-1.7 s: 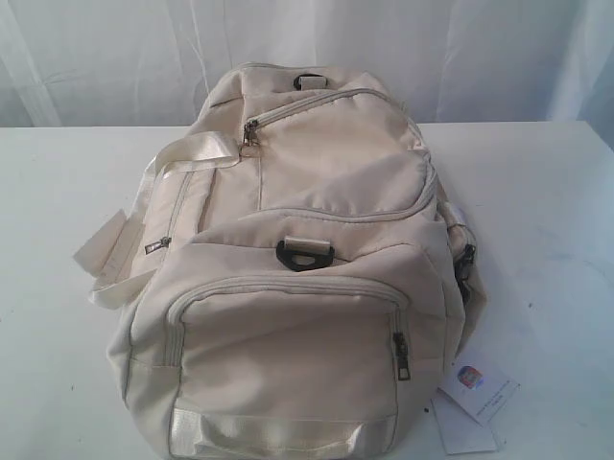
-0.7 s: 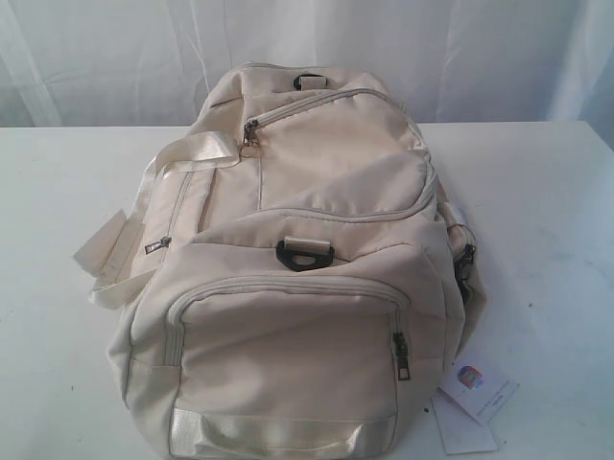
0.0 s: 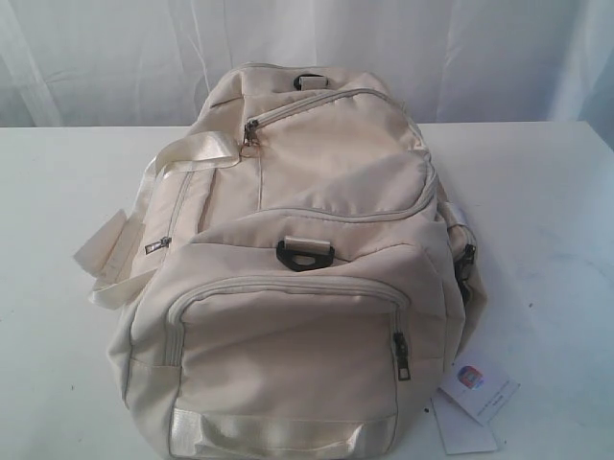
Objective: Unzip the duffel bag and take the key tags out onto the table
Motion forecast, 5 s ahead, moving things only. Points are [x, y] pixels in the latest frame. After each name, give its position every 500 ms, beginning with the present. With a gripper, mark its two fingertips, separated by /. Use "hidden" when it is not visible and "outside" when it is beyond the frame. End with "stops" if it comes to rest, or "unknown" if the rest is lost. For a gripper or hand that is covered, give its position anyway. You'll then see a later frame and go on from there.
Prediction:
beige duffel bag: [293, 268] [293, 268] [293, 268] [293, 268] [293, 268] [293, 268] [293, 268] [293, 268] [278, 270] [254, 273] [237, 274]
robot's left gripper: outside outside outside outside outside outside [111, 259]/[113, 261] [259, 247]/[288, 314] [224, 311]/[227, 323] [122, 318]/[123, 329] [70, 314]/[75, 333]
robot's right gripper: outside [602, 220]/[602, 220] [474, 251]/[474, 251] [481, 263]/[481, 263] [482, 252]/[482, 252] [481, 253]/[481, 253] [482, 247]/[482, 247] [483, 236]/[483, 236] [497, 224]/[497, 224] [497, 226]/[497, 226] [498, 216]/[498, 216]

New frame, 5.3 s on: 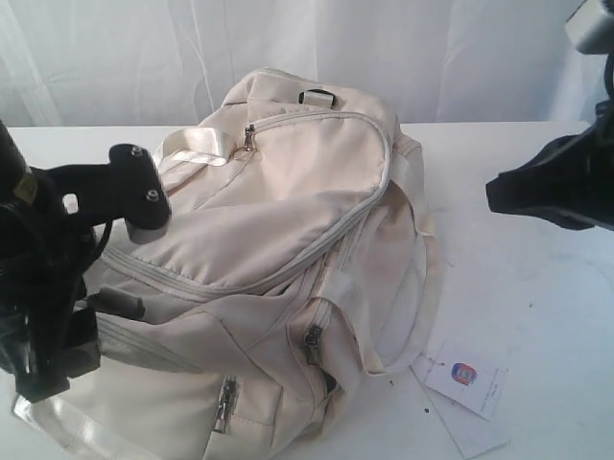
beige duffel bag: [236, 274] [236, 274] [236, 274] [236, 275] [245, 279] [276, 283] [297, 290] [307, 295] [308, 293] [302, 294] [285, 296]
robot's left gripper: [73, 299]/[96, 372] outside/[5, 300] outside outside [6, 359]/[9, 364] [38, 354]/[41, 358] [53, 358]/[56, 362] [58, 356]/[61, 361] [144, 325]/[177, 389] [171, 358]/[176, 367] [53, 292]/[59, 301]
robot's right gripper: [488, 199]/[488, 199] [394, 96]/[394, 96] [347, 94]/[396, 86] [348, 158]/[389, 149] [399, 173]/[403, 173] [452, 194]/[456, 193] [493, 234]/[498, 233] [484, 235]/[521, 231] [518, 142]/[596, 133] [538, 129]/outside [538, 130]/outside

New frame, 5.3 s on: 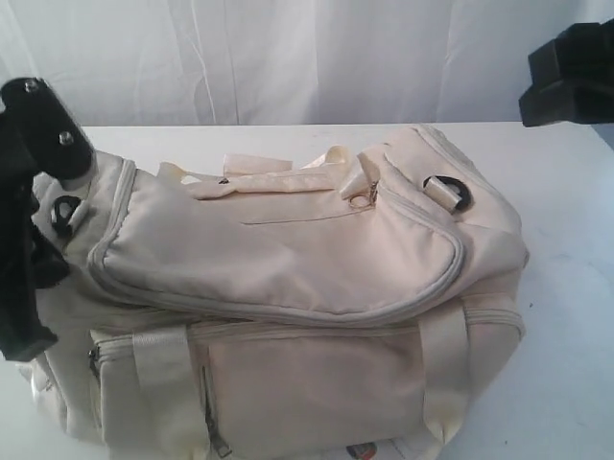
beige duffel bag: [274, 297] [274, 300] [274, 303] [275, 305] [277, 306] [278, 307] [280, 307] [288, 308] stops
robot's left gripper: [54, 265]/[63, 277] [115, 154]/[146, 185] [162, 197]/[180, 210] [291, 144]/[303, 140] [325, 169]/[360, 146] [339, 191]/[371, 169] [383, 184]/[391, 177] [398, 140]/[402, 138] [372, 128]/[376, 126] [368, 131]/[371, 129] [367, 132]/[371, 131]
robot's right gripper: [525, 113]/[604, 106] [404, 125]/[460, 115] [384, 199]/[417, 189] [448, 177]/[449, 177] [460, 200]/[461, 200] [460, 201]/[461, 201] [461, 203]/[462, 203] [459, 206]/[479, 201] [489, 191]/[529, 178] [404, 145]/[442, 140] [370, 181]/[405, 183]

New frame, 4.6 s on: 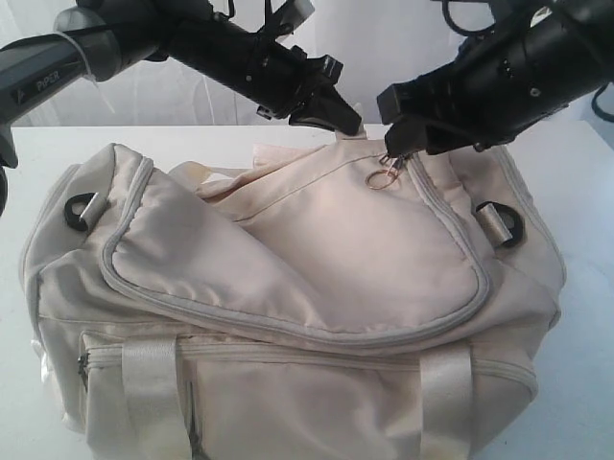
beige duffel bag: [290, 307] [290, 307] [290, 307] [290, 307] [290, 307] [290, 307] [292, 310] [290, 307] [275, 294] stops
robot's left gripper: [368, 132]/[371, 130] [367, 132]/[371, 131] [367, 133]/[371, 131] [367, 133]/[371, 131] [367, 133]/[371, 131] [366, 133]/[370, 132] [367, 133]/[371, 132] [371, 119]/[375, 117] [340, 98]/[344, 96] [332, 101]/[336, 98] [311, 107]/[342, 88]
robot's right gripper: [387, 150]/[423, 148] [368, 180]/[403, 182] [355, 186]/[388, 192] [358, 174]/[375, 179] [371, 186]/[373, 187] [423, 190]/[424, 190] [447, 204]/[449, 204] [459, 213]/[460, 213] [476, 237]/[478, 237] [467, 307]/[469, 307] [444, 308]/[479, 301]

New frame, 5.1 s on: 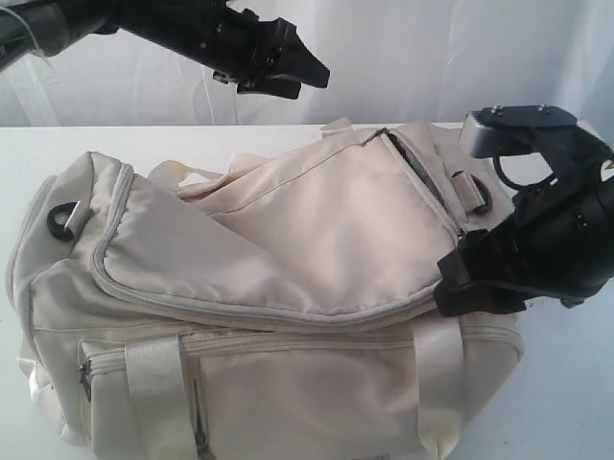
robot's left gripper: [311, 100]/[344, 80] [309, 27]/[317, 24] [339, 172]/[342, 173] [492, 245]/[498, 248] [467, 247]/[535, 280] [469, 233]/[535, 250] [471, 251]/[502, 258] [468, 239]/[479, 242] [466, 241]/[476, 244] [464, 249]/[475, 252] [451, 299]/[461, 303]
robot's right gripper: [437, 307]/[486, 297] [490, 177]/[556, 161] [518, 179]/[581, 161] [588, 129]/outside [491, 164]/[523, 164] [458, 181]/[485, 182] [456, 178]/[477, 180] [418, 157]/[452, 164] [410, 171]/[438, 179] [421, 176]/[421, 176] [422, 169]/[422, 169]

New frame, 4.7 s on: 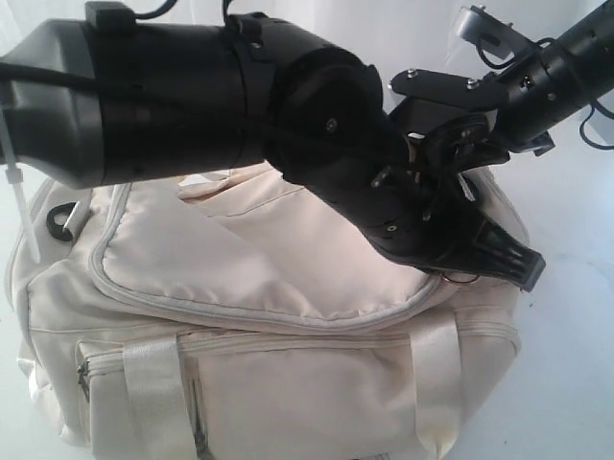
robot's left gripper: [464, 260]/[475, 264] [435, 315]/[445, 321] [356, 330]/[365, 337] [275, 330]/[283, 338] [162, 314]/[170, 322] [67, 324]/[75, 332] [52, 326]/[60, 334] [70, 321]/[77, 330] [99, 341]/[103, 347] stops
robot's right gripper: [421, 172]/[422, 172] [422, 168]/[422, 169] [425, 168]/[426, 169] [428, 169]/[428, 169] [428, 169]/[429, 169] [429, 170]/[430, 170] [431, 127]/[446, 129] [414, 82]/[440, 72] [319, 365]/[320, 289] [222, 380]/[229, 307] [219, 367]/[225, 328]

